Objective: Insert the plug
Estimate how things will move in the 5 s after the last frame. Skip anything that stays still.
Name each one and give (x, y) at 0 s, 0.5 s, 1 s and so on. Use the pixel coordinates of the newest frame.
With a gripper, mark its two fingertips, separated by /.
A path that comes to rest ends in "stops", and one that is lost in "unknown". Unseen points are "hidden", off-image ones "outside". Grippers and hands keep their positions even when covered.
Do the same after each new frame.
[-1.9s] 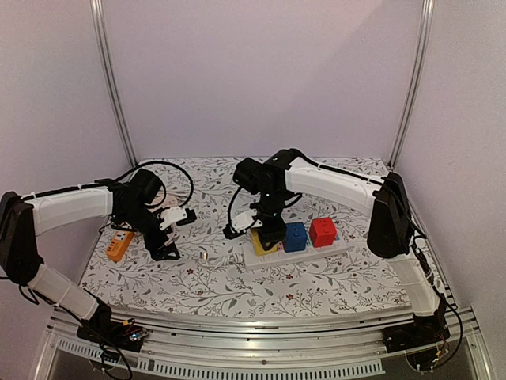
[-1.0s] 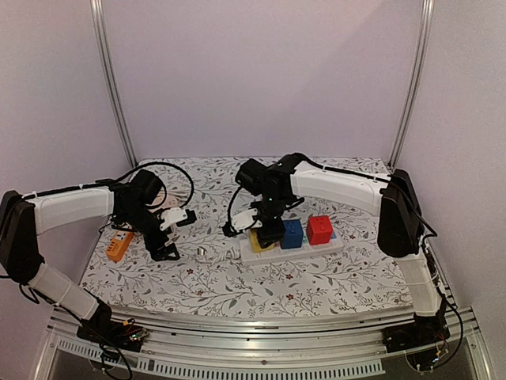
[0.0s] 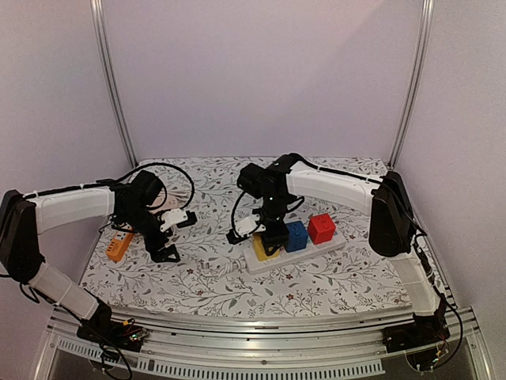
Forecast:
white power strip: (294, 251) (294, 251) (294, 251) (294, 251) (294, 251) (297, 247) (321, 228) (359, 212) stops
yellow cube plug: (266, 245) (266, 245) (266, 245) (266, 245) (265, 243) (269, 237) (296, 209) (342, 188) stops
blue cube plug: (295, 237) (295, 237) (295, 237) (295, 237) (294, 236) (297, 233) (322, 216) (361, 199) stops
red cube plug: (321, 228) (321, 228) (321, 228) (321, 228) (321, 228) (325, 227) (349, 219) (382, 211) stops
robot's left gripper: (171, 236)/(178, 260) (171, 238)/(178, 263) (170, 239)/(177, 263) (170, 239)/(177, 263) (169, 239)/(176, 264) (169, 239)/(176, 263) (168, 238)/(175, 263) (143, 220)/(157, 240) (103, 218)/(123, 230) (111, 236)/(127, 243) (108, 232)/(117, 237)
robot's right gripper: (268, 256)/(261, 241) (271, 258)/(264, 243) (275, 270)/(266, 243) (277, 245)/(268, 214) (295, 246)/(285, 220) (295, 242)/(290, 226) (320, 220)/(325, 206) (357, 209)/(372, 194) (359, 196)/(377, 180) (350, 169)/(371, 152) (348, 173)/(369, 155)

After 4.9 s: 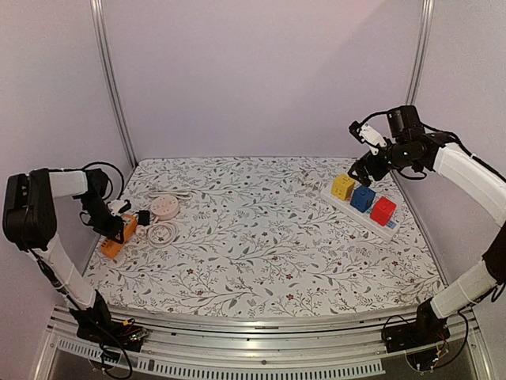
orange power strip: (119, 236) (166, 205) (228, 242) (217, 224) (193, 160) (204, 249) (210, 267) stops
black power adapter: (144, 217) (205, 214) (265, 227) (266, 227) (266, 227) (266, 227) (266, 227) (266, 227) (266, 227) (268, 229) (261, 201)
robot's left gripper: (111, 237)/(120, 241) (157, 202)/(162, 215) (222, 237)/(222, 250) (211, 219)/(211, 234) (179, 127)/(186, 140) (198, 240)/(199, 252) (208, 261)/(206, 281) (250, 201)/(253, 227) (261, 219)/(266, 239) (262, 228)/(263, 235) (257, 207)/(259, 216)
robot's right gripper: (349, 174)/(370, 156) (345, 170)/(365, 152) (345, 176)/(365, 159) (338, 179)/(357, 162) (329, 182)/(348, 163) (315, 196)/(334, 177) (306, 206)/(325, 188) (316, 195)/(341, 179) (332, 196)/(359, 183) (330, 198)/(358, 184) (316, 183)/(341, 178)

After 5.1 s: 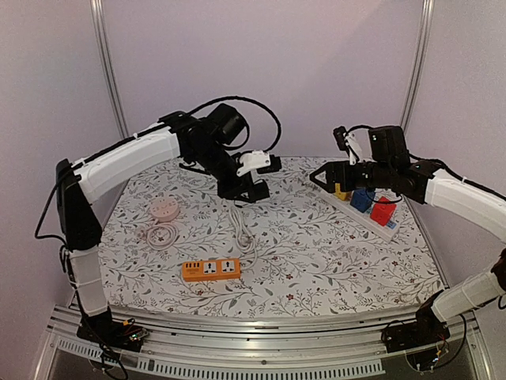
orange power strip: (211, 270) (211, 270) (211, 270) (211, 270) (211, 270) (214, 272) (221, 275) (236, 275) stops
black power adapter: (259, 191) (251, 198) (250, 199) (250, 198) (287, 189) (326, 189) (326, 213) (298, 233) (272, 214) (261, 205) (259, 204)
robot's left gripper: (252, 192)/(253, 202) (243, 200)/(244, 210) (242, 198)/(243, 209) (242, 194)/(243, 205) (207, 204)/(208, 237) (195, 247)/(195, 276) (202, 265)/(200, 278) (229, 264)/(224, 283) (230, 233)/(224, 263) (233, 200)/(230, 226) (235, 212)/(233, 229)
robot's right gripper: (311, 177)/(331, 175) (274, 181)/(288, 186) (250, 189)/(261, 198) (245, 195)/(248, 198) (275, 188)/(280, 190) (330, 188)/(337, 186) (328, 206)/(335, 204) (298, 243)/(301, 238) (276, 231)/(278, 225) (263, 206)/(263, 199) (262, 207)/(261, 200)

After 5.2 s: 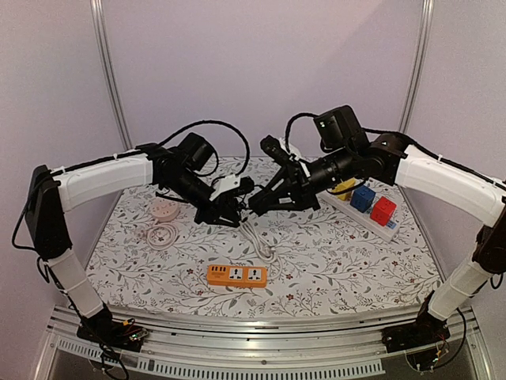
black power adapter: (259, 203) (259, 206) (254, 201) (252, 181) (252, 176) (253, 176) (253, 192) (252, 247) (252, 265) (255, 268) (258, 272)
robot's left gripper: (239, 221)/(238, 225) (227, 211)/(227, 211) (213, 196)/(210, 215) (177, 176)/(169, 218) (214, 188)/(208, 218) (216, 198)/(215, 204) (203, 198)/(203, 199) (191, 245)/(191, 246) (188, 265)/(188, 266) (191, 268)/(191, 270) (192, 272)/(192, 273)
robot's right gripper: (261, 205)/(260, 199) (260, 213)/(260, 206) (258, 199)/(258, 192) (250, 186)/(249, 177) (258, 178)/(255, 167) (256, 181)/(254, 170) (250, 189)/(251, 179) (250, 257)/(250, 249) (249, 272)/(249, 265) (256, 273)/(256, 265) (257, 277)/(256, 270)

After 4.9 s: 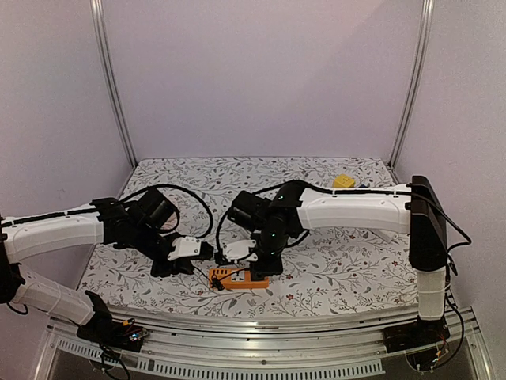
robot's left gripper: (193, 271)/(193, 273) (193, 273)/(193, 275) (194, 278)/(194, 280) (195, 280)/(195, 282) (204, 252)/(204, 254) (229, 220)/(229, 221) (245, 211)/(242, 234) (232, 217)/(224, 248) (166, 177)/(174, 196) (130, 218)/(140, 230) (134, 226)/(140, 232)
robot's right gripper: (257, 277)/(256, 269) (259, 281)/(258, 273) (263, 286)/(261, 268) (257, 285)/(257, 252) (263, 261)/(269, 226) (275, 268)/(284, 236) (281, 258)/(292, 227) (280, 259)/(292, 230) (275, 248)/(289, 218) (267, 240)/(282, 213) (267, 240)/(282, 212)

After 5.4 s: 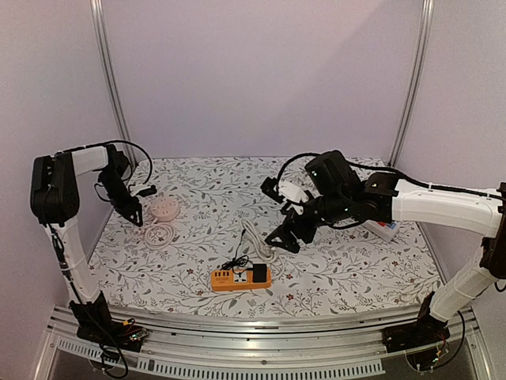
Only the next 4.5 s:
round pink socket with cord: (164, 209) (164, 209) (163, 207) (188, 219) (225, 237) (241, 246) (247, 252) stops
robot's left gripper: (135, 222)/(140, 226) (133, 226)/(137, 228) (139, 232)/(141, 233) (166, 215)/(166, 218) (184, 208)/(181, 212) (208, 214)/(205, 216) (209, 212)/(206, 215) (209, 212)/(206, 215) (209, 209)/(207, 212) (209, 208)/(207, 210)
robot's right gripper: (267, 241)/(282, 213) (266, 243)/(281, 215) (266, 244)/(281, 217) (269, 229)/(287, 202) (271, 168)/(293, 152) (224, 188)/(235, 170) (211, 215)/(221, 193) (204, 225)/(215, 206) (207, 218)/(218, 205) (209, 214)/(215, 207)

